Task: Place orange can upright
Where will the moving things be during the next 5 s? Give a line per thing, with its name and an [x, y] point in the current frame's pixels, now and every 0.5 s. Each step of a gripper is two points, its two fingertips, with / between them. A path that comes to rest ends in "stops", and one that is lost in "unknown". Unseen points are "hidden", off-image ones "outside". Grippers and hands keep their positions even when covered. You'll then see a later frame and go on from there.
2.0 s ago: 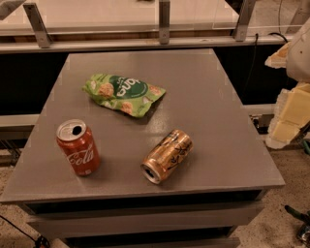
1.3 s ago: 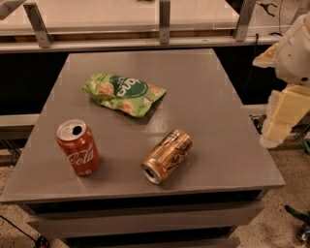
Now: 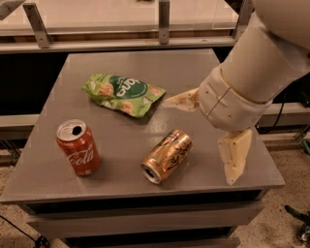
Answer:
orange can: [167, 156] [167, 156] [167, 156] [167, 156] [167, 156] [167, 156] [167, 156] [168, 158] [164, 161] [162, 155] [167, 146]
robot gripper: [161, 104]/[230, 184] [147, 118]/[225, 192] [140, 127]/[222, 191] [140, 139]/[217, 184] [139, 141]/[213, 183] [138, 139]/[210, 184] [134, 137]/[207, 186] [140, 157]/[183, 186] [136, 167]/[169, 189] [135, 160]/[167, 184] [139, 147]/[171, 172]

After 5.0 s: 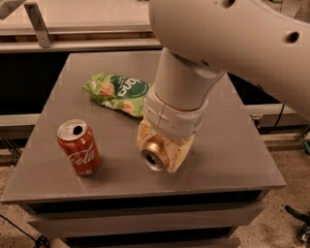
orange can: [167, 146] [171, 145] [191, 140] [205, 136] [203, 136] [207, 130] [214, 119] [209, 117] [204, 117] [205, 114] [206, 111]
robot gripper: [139, 147]/[171, 172] [142, 145]/[173, 172] [162, 135]/[185, 164] [178, 128]/[193, 158] [175, 128]/[191, 158] [181, 119]/[193, 149] [191, 103]/[198, 133] [191, 99]/[193, 127] [190, 97]/[187, 124] [193, 93]/[188, 119] [199, 89]/[190, 113]

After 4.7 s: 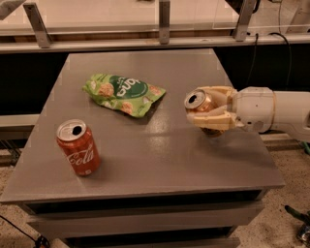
orange can: [205, 113] [207, 110] [208, 106] [209, 106] [211, 110] [212, 113] stops
robot gripper: [195, 91]/[188, 118] [202, 88]/[191, 111] [209, 85]/[193, 104] [214, 85]/[196, 100] [215, 88]/[198, 104] [216, 92]/[199, 107] [217, 93]/[200, 108] [217, 93]/[200, 108] [216, 93]/[198, 112] [219, 93]/[202, 122] [230, 91]/[217, 143]

